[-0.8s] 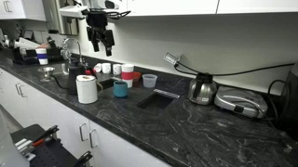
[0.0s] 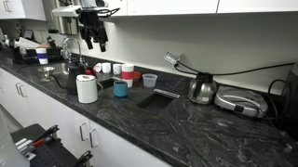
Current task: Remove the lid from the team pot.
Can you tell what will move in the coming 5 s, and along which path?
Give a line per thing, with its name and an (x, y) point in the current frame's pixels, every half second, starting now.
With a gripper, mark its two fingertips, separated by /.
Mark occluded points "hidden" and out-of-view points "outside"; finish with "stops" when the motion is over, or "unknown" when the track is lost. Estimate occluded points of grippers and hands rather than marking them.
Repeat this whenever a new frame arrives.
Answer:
gripper: (104, 51)/(92, 49) (103, 51)/(91, 49) (102, 51)/(89, 49) (85, 49)/(72, 46) (84, 49)/(71, 46) (82, 52)/(69, 49) (83, 59)/(69, 57) (84, 61)/(72, 60) (82, 62)/(73, 61) (79, 62)/(74, 62) (79, 60)/(74, 60)

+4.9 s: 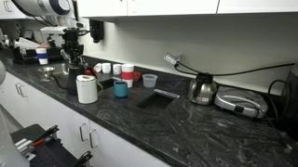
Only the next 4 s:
black teapot lid: (75, 62) (75, 58) (71, 55) (62, 59) (58, 69) (59, 77) (60, 83) stops
gripper: (79, 62)/(74, 61) (80, 56)/(75, 55) (73, 51)/(68, 51) (63, 56)/(57, 56) (60, 66)/(54, 66) (58, 77)/(51, 77) (63, 80)/(56, 81) (64, 78)/(56, 79) (68, 72)/(53, 73)

